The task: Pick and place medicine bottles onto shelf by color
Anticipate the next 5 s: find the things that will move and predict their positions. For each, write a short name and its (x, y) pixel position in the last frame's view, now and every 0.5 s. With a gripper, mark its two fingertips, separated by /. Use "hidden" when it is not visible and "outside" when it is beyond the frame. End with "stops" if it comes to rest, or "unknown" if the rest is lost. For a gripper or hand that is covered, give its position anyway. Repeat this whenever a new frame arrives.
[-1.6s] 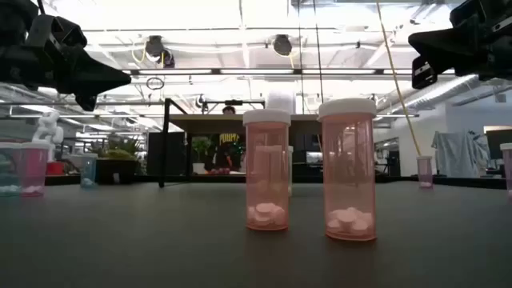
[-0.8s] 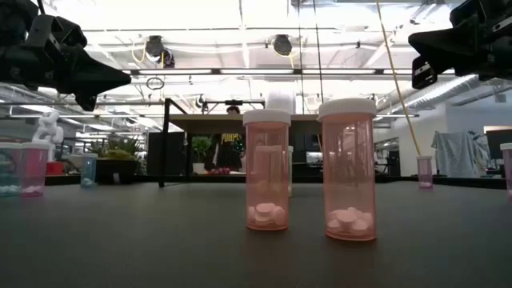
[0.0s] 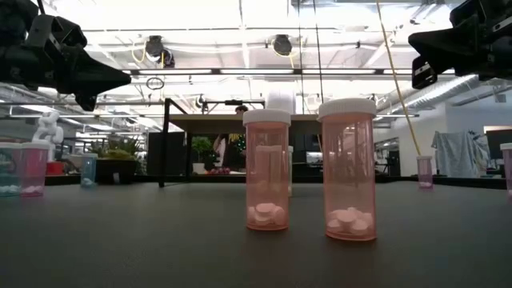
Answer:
left gripper: (130, 78)/(130, 81) (131, 71)/(132, 75) (131, 65)/(133, 70) (132, 58)/(133, 64) (120, 70)/(123, 71) (91, 110)/(102, 108) (82, 144)/(98, 147) (84, 154)/(99, 158) (83, 160)/(97, 164) (82, 161)/(94, 164) (81, 163)/(92, 165)
right gripper: (408, 40)/(409, 37) (399, 36)/(400, 34) (391, 33)/(392, 30) (367, 17)/(372, 15) (345, 12)/(346, 4) (326, 22)/(324, 7) (325, 11)/(324, 0) (325, 13)/(324, 0) stops

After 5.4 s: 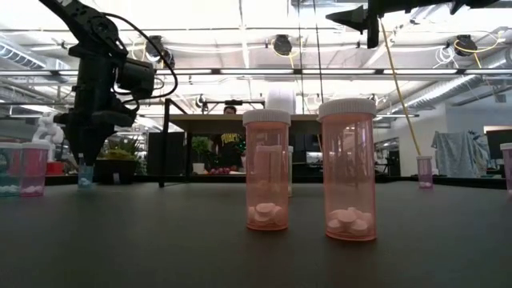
blue pill bottle: (86, 170) (86, 165) (108, 103) (173, 79) (197, 98) (203, 108) (204, 110) stops
left gripper: (80, 164)/(90, 166) (81, 159)/(90, 161) (105, 97)/(110, 99) (169, 72)/(174, 73) (194, 94)/(199, 95) (199, 105)/(205, 106) (200, 107)/(205, 108) (201, 109)/(206, 110) (198, 107)/(207, 108) (196, 93)/(205, 90) (193, 66)/(202, 63)
right gripper: (325, 17)/(323, 0) (325, 17)/(323, 0) (325, 17)/(323, 0) (325, 21)/(323, 1) (327, 35)/(324, 18) (328, 39)/(325, 22) stops

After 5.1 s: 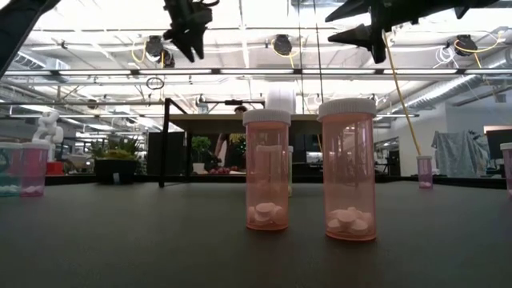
left gripper: (193, 62)/(202, 59) (168, 24)/(178, 17) (144, 0)/(155, 2) (70, 86)/(90, 100) (37, 124)/(68, 132) (38, 123)/(68, 132) (37, 124)/(68, 132) (51, 109)/(79, 120) (97, 69)/(110, 73) (110, 36)/(112, 33) (93, 34)/(96, 31)
right gripper: (328, 39)/(325, 21) (327, 36)/(324, 16) (326, 28)/(322, 9) (325, 25)/(322, 5) (325, 25)/(322, 5) (324, 26)/(321, 6) (324, 26)/(321, 6) (307, 36)/(304, 16) (246, 29)/(241, 9) (165, 25)/(154, 5) (97, 70)/(72, 49)

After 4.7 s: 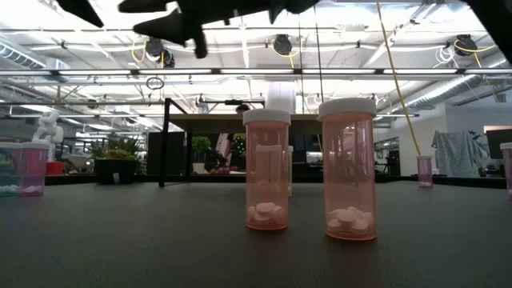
pink pill bottle: (34, 170) (34, 170) (34, 170) (34, 170) (36, 170) (52, 141) (117, 66) (217, 79) (246, 96) (247, 108) (245, 111)
left gripper: (102, 27)/(103, 24) (88, 38)/(90, 36) (84, 38)/(86, 35) (81, 38)/(84, 35) (80, 39)/(84, 36) (79, 40)/(83, 37) (81, 40)/(84, 37) (100, 27)/(105, 18) (112, 28)/(119, 17) (121, 35)/(129, 26) (123, 36)/(132, 29)
right gripper: (133, 29)/(118, 8) (74, 98)/(41, 77) (53, 127)/(22, 117) (37, 146)/(14, 143) (36, 149)/(22, 147) (53, 123)/(42, 120) (117, 53)/(110, 49) (217, 68)/(212, 66) (246, 88)/(241, 86) (247, 100)/(243, 99) (244, 102)/(239, 101)

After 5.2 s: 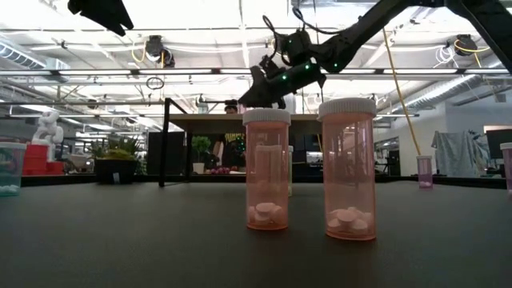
left gripper: (123, 36)/(132, 29) (123, 36)/(132, 29) (123, 36)/(132, 29) (124, 36)/(131, 28) outside outside outside outside outside (149, 18)/(153, 9) (158, 22)/(162, 13)
right gripper: (242, 102)/(238, 101) (242, 105)/(238, 104) (245, 105)/(236, 102) (262, 71)/(254, 59) (289, 36)/(283, 15) (362, 42)/(355, 17) (362, 31)/(355, 10) (379, 54)/(374, 41) (400, 83)/(399, 77) (422, 111)/(424, 114) outside

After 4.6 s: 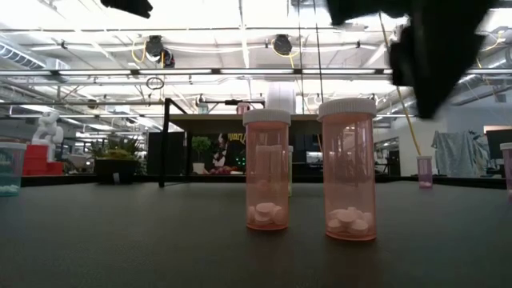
yellow pill bottle: hidden hidden hidden hidden hidden (507, 91) (369, 78) (317, 83) (286, 75) (279, 33) (265, 17)
left gripper: (149, 18)/(153, 9) (159, 23)/(164, 14) (170, 28)/(175, 19) (175, 30)/(180, 20) (175, 30)/(180, 20) (174, 31)/(178, 21) (175, 27)/(180, 15) (185, 30)/(192, 18) (215, 39)/(221, 26) (259, 34)/(260, 14) (263, 37)/(263, 16)
right gripper: (425, 115)/(427, 118) outside outside outside outside (501, 64)/(510, 61) (366, 64)/(381, 61) (317, 74)/(327, 72) (288, 66)/(298, 66) (284, 22)/(293, 24) (271, 5)/(280, 10)

